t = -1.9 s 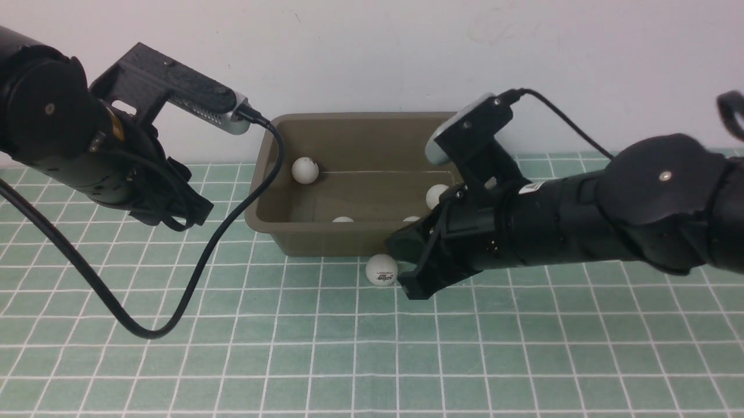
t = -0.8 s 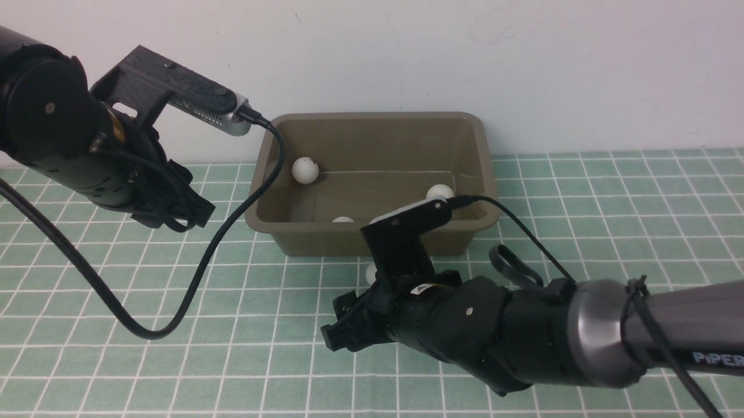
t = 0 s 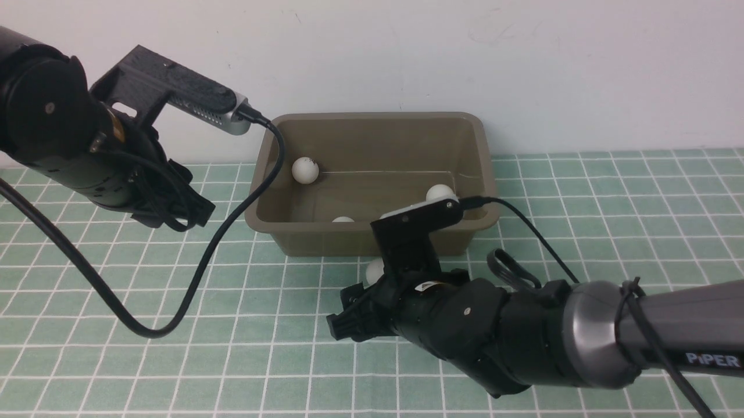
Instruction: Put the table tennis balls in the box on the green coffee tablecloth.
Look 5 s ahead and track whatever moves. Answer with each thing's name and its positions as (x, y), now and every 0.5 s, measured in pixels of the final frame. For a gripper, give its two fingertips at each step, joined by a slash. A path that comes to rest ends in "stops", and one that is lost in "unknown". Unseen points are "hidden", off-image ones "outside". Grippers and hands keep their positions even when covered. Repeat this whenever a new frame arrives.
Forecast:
white table tennis ball with logo: (379, 273) (380, 272) (380, 273) hidden hidden hidden hidden (363, 258) hidden hidden (446, 216)
robot's left gripper: (151, 191)/(178, 205) (154, 186)/(181, 200) (155, 185)/(182, 199) (156, 182)/(183, 196) (162, 172)/(189, 186) stops
robot's right gripper: (349, 298)/(391, 283) (364, 277)/(407, 264) (368, 288)/(410, 278) (355, 264)/(395, 254) (357, 264)/(394, 256) (368, 268)/(397, 262) (385, 288)/(411, 273) (348, 277)/(375, 253) (366, 175)/(399, 158) (382, 137)/(412, 131) (399, 149)/(431, 148)

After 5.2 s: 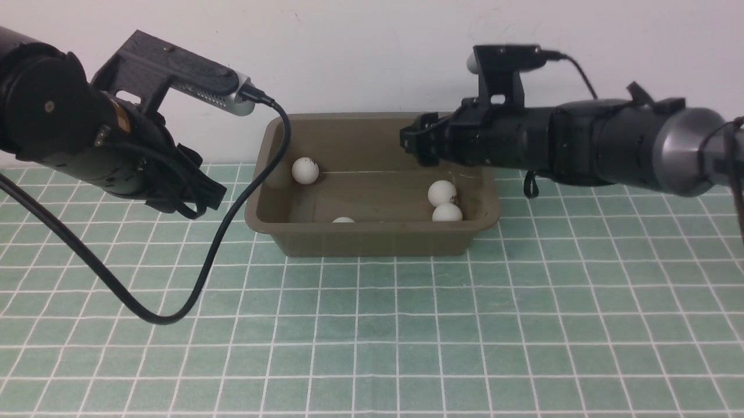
robot's left gripper: (165, 175)/(193, 188) (167, 175)/(195, 187) (179, 171)/(206, 182) (181, 170)/(208, 181) (189, 174)/(217, 183) stops
robot's right gripper: (404, 139)/(438, 137) outside outside outside outside outside outside (645, 167)/(645, 166) outside outside outside

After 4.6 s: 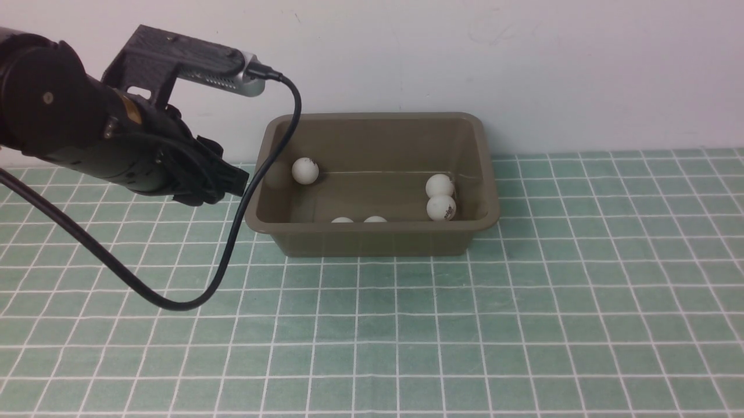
robot's left gripper: (193, 174)/(220, 183) (196, 175)/(223, 183) (200, 176)/(228, 184) (200, 176)/(228, 184) (201, 173)/(229, 180) (200, 172)/(228, 180) (201, 171)/(228, 179) (202, 171)/(230, 178) (195, 157)/(223, 165) outside outside/(11, 375)
robot's right gripper: outside outside (564, 52)/(564, 52) (546, 113)/(546, 112) (585, 87)/(585, 87) (607, 105)/(607, 105) (632, 124)/(632, 124) (628, 129)/(628, 129) (627, 130)/(627, 130) (623, 135)/(623, 135) (622, 136)/(622, 136)

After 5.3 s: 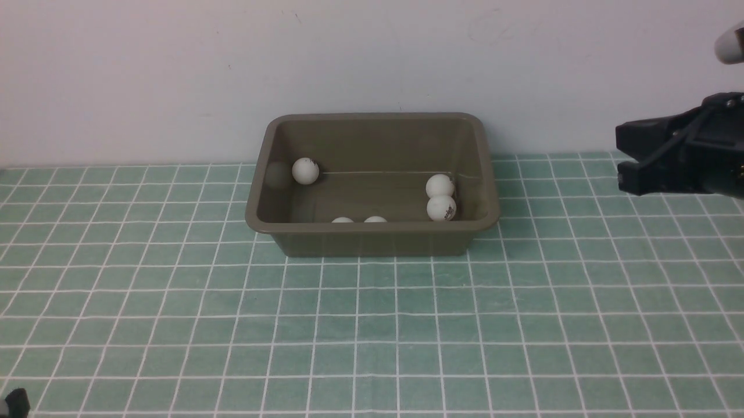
robot's right gripper: (620, 138)/(620, 138) (613, 147)/(613, 147) (611, 149)/(611, 149) (612, 148)/(612, 148) (636, 120)/(636, 120) (696, 63)/(696, 63) (743, 73)/(743, 73) outside outside outside outside

